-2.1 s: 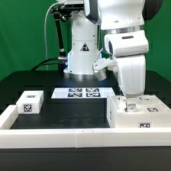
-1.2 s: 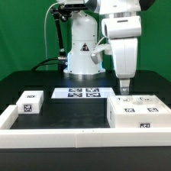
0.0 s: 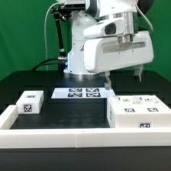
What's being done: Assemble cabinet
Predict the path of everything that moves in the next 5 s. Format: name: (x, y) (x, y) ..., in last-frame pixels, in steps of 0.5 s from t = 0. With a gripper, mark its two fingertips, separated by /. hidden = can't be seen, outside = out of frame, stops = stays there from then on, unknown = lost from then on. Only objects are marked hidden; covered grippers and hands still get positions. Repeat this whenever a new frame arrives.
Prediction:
gripper: (112, 89)/(135, 84) (112, 91)/(141, 85) (118, 91)/(149, 89) (117, 95)/(148, 94) (112, 102)/(143, 100) (110, 105)/(141, 103) (114, 111)/(145, 109) (115, 112)/(145, 110) (112, 113)/(143, 111) (119, 112)/(136, 111) (127, 112)/(129, 112)

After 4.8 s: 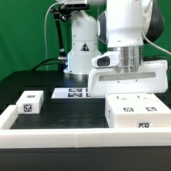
white cabinet body with doors: (138, 112) (137, 110) (137, 108) (138, 106) (137, 103) (137, 101) (136, 100) (136, 98) (136, 99) (138, 102) (138, 103)
gripper: (124, 112)/(131, 112) (128, 112)/(128, 112) (127, 102)/(127, 102) (129, 96)/(129, 96) (127, 92)/(127, 92) (129, 80)/(129, 80) (129, 78)/(129, 78) (131, 69)/(131, 69) (132, 67)/(132, 67) (133, 65)/(133, 65) (124, 66)/(143, 64)

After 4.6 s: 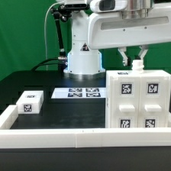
white rectangular cabinet top: (30, 102) (30, 102) (30, 102) (30, 102) (30, 102) (30, 102) (30, 102) (30, 102) (31, 102) (31, 102) (38, 90)
gripper: (133, 65)/(133, 65) (120, 66)/(146, 64) (115, 67)/(150, 63) (68, 74)/(100, 71) (55, 76)/(87, 74) (55, 76)/(86, 74) (22, 88)/(52, 85) (12, 97)/(42, 94) (13, 105)/(42, 102) (19, 106)/(40, 104) (21, 103)/(41, 101)

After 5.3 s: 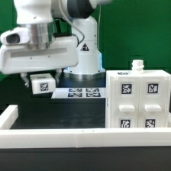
white rectangular cabinet top: (43, 84) (81, 50) (98, 46) (114, 43) (127, 41) (137, 40) (138, 44) (139, 51) (140, 56) (142, 58) (142, 60)
gripper: (31, 86)/(52, 83) (61, 55)/(83, 54) (94, 46)/(118, 45) (93, 47)/(118, 46) (112, 44)/(137, 42) (124, 43)/(151, 41) (123, 45)/(150, 43) (125, 56)/(153, 53) (128, 64)/(155, 61) (128, 64)/(156, 61) (123, 64)/(160, 61)

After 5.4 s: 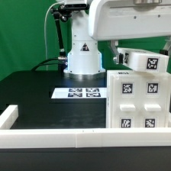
white cabinet body with doors: (138, 103) (138, 103) (137, 103) (137, 103) (140, 103) (143, 103) stops
gripper: (122, 63)/(161, 59) (123, 62)/(156, 60) (123, 62)/(151, 60) (123, 62)/(152, 61) (124, 62)/(153, 62) (132, 62)/(154, 63) (135, 62)/(148, 64) (138, 59)/(151, 62) (141, 50)/(159, 50) (141, 51)/(161, 51) (136, 50)/(169, 48)

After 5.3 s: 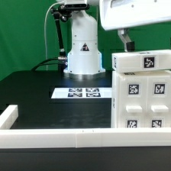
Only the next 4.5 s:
gripper: (133, 51)/outside (130, 52)/outside (129, 53)/(168, 48) (137, 51)/(159, 46) (137, 54)/(145, 48) (143, 62)/(131, 56) (137, 67)/(128, 59) (133, 66)/(128, 61) (126, 66)/(133, 61) (125, 63)/(145, 61)

